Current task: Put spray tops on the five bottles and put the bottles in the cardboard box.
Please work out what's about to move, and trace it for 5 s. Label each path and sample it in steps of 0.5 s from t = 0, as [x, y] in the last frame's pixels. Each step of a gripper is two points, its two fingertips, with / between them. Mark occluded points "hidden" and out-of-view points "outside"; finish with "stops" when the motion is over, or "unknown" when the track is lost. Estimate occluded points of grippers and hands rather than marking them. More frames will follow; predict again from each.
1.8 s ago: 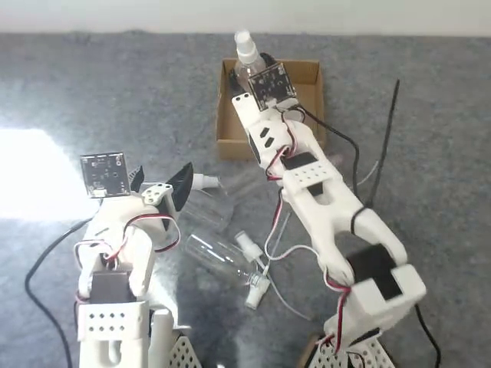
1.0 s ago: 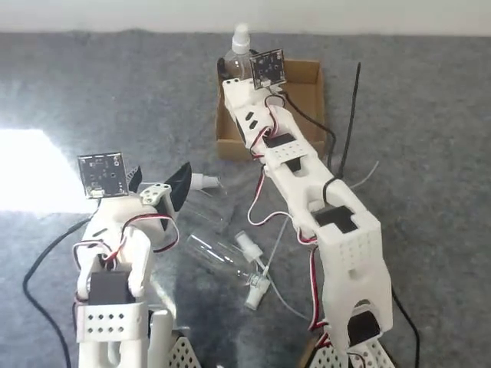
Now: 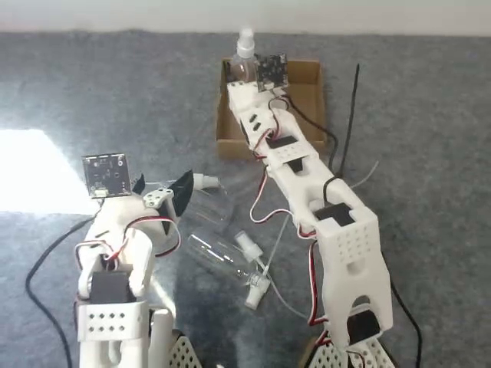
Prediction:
clear bottle with white spray top: [245, 69] [250, 73] [242, 74] [237, 75] stops
right gripper: [227, 62]/[258, 55] [232, 66]/[262, 60] [224, 64]/[252, 53] [218, 66]/[247, 54] [218, 71]/[249, 59] [221, 76]/[252, 65] [217, 71]/[250, 61] [223, 93]/[257, 79] [230, 99]/[267, 85] [237, 105]/[277, 91] [250, 124]/[290, 111]

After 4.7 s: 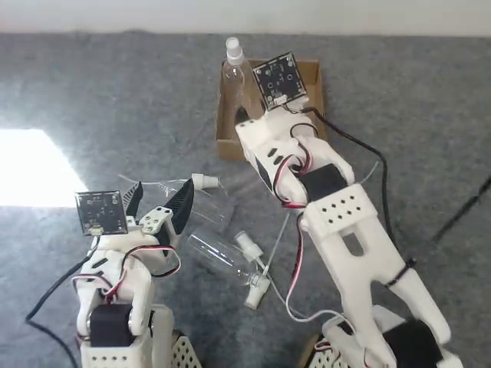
clear plastic bottle: hidden hidden hidden hidden hidden hidden [308, 176] hidden [340, 213] stops
white spray top with tube: [330, 195] [330, 195] [330, 195] [330, 195] [330, 195] [330, 195] [333, 200] [347, 220] [357, 232] [361, 233] [361, 233]
right gripper: [240, 107]/[281, 94] [257, 135]/[296, 123] [273, 164]/[310, 153] [290, 192]/[325, 182] [293, 185]/[330, 181] [297, 178]/[334, 179] [302, 173]/[341, 178] [316, 173]/[357, 179] [326, 189]/[367, 192] [331, 201]/[363, 204] [332, 203]/[359, 206]

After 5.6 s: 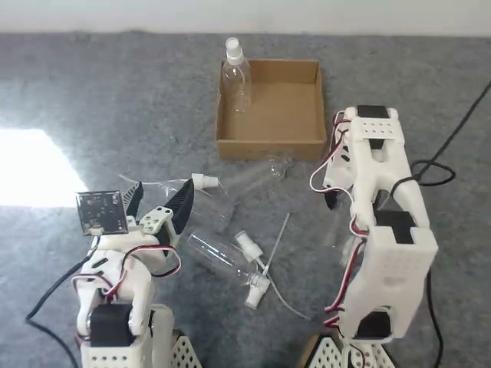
clear plastic bottle: [341, 219] [323, 215] [311, 220] [291, 208] [287, 201] [287, 196] [295, 191] [308, 187] [313, 185] [316, 184] [318, 183]
left gripper: [140, 181]/[192, 178] [140, 181]/[192, 178] [140, 181]/[192, 178] [140, 181]/[192, 178] [140, 181]/[192, 179] [139, 181]/[192, 180] [131, 180]/[180, 179] [118, 178]/[160, 177] [115, 177]/[150, 182] [114, 177]/[143, 189] [119, 178]/[143, 194]
right gripper: [331, 209]/[359, 212] [306, 195]/[340, 196] [296, 198]/[335, 195] [269, 199]/[309, 188] [263, 194]/[303, 181] [263, 188]/[301, 174] [271, 181]/[309, 169] [284, 174]/[323, 164] [289, 172]/[329, 163] [293, 171]/[332, 162] [294, 170]/[333, 161]

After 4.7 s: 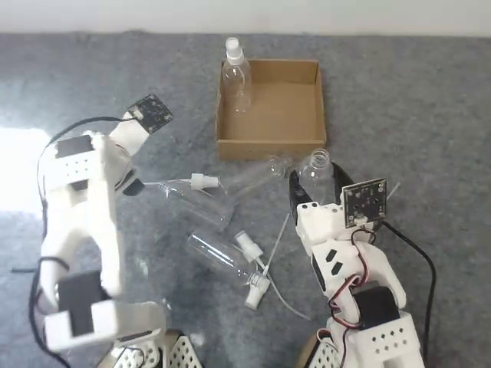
white spray top with tube: [188, 182] [188, 182] [189, 179] [166, 163] [122, 183] [90, 209] [91, 209] [91, 209] hidden [91, 205] [89, 203]
left gripper: [114, 176]/[140, 192] [123, 179]/[145, 195] [138, 180]/[146, 188] [115, 178]/[124, 186] [69, 197]/[77, 205] [43, 241]/[52, 248] [44, 227]/[78, 246] [74, 188]/[107, 205] [83, 185]/[112, 200] [83, 196]/[110, 213] [89, 197]/[106, 208]

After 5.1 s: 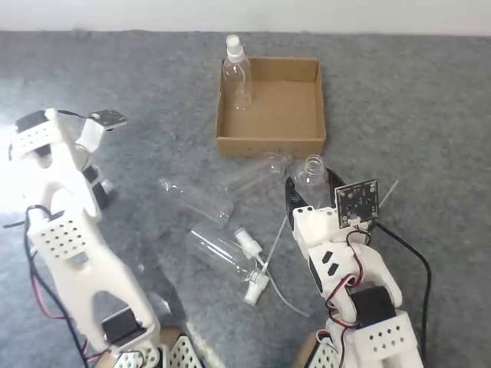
clear plastic bottle: [313, 189] [307, 191] [299, 196] [293, 200] [292, 201] [292, 201] [286, 205] [270, 214] [262, 220] [257, 221] [256, 221]
white spray top with tube: [89, 202] [83, 191] [78, 182] [74, 167] [75, 151] [102, 142] [119, 136] [155, 130] [198, 132] [218, 140] [223, 145]
left gripper: [91, 197]/[105, 207] [83, 189]/[98, 199] [76, 181]/[91, 192] [72, 165]/[89, 176] [72, 148]/[93, 156] [95, 141]/[123, 143] [106, 127]/[138, 125] [137, 113]/[173, 109] [176, 115]/[216, 112] [195, 123]/[236, 121] [203, 128]/[242, 126]
right gripper: [289, 177]/[327, 168] [282, 180]/[320, 170] [274, 186]/[311, 174] [267, 192]/[304, 178] [265, 192]/[302, 179] [265, 192]/[302, 179] [260, 197]/[297, 182] [246, 211]/[280, 191] [239, 218]/[270, 195] [234, 221]/[263, 196] [232, 223]/[259, 194]

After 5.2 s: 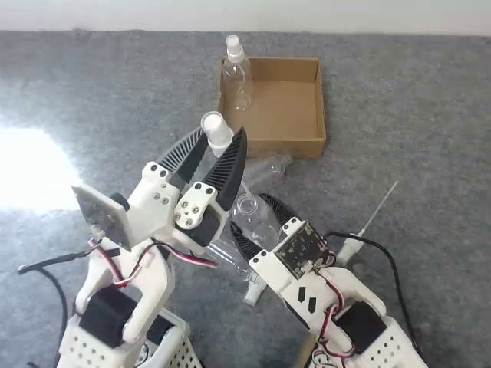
clear plastic bottle: [256, 221] [256, 222] [258, 222] [261, 221] [265, 220] [265, 220] [280, 213] [292, 197] [287, 168] [269, 133] [250, 110]
white spray top with tube: [224, 146] [210, 155] [221, 167] [237, 182] [254, 196] [256, 199] [274, 190] [289, 173] [283, 142] [265, 102] [246, 80]
left gripper: [206, 129]/[243, 127] [188, 142]/[228, 139] [200, 150]/[240, 151] [220, 160]/[260, 169] [239, 170]/[280, 187] [238, 171]/[279, 192] [190, 154]/[235, 163] [139, 159]/[182, 154] [116, 165]/[157, 153] [111, 165]/[152, 153] [110, 166]/[151, 153]
right gripper: [232, 222]/[259, 193] [232, 224]/[259, 195] [234, 223]/[261, 195] [237, 221]/[266, 193] [241, 219]/[271, 191] [242, 219]/[272, 191] [255, 205]/[288, 185] [263, 182]/[301, 165] [256, 151]/[296, 134] [240, 115]/[279, 99] [225, 97]/[262, 82]

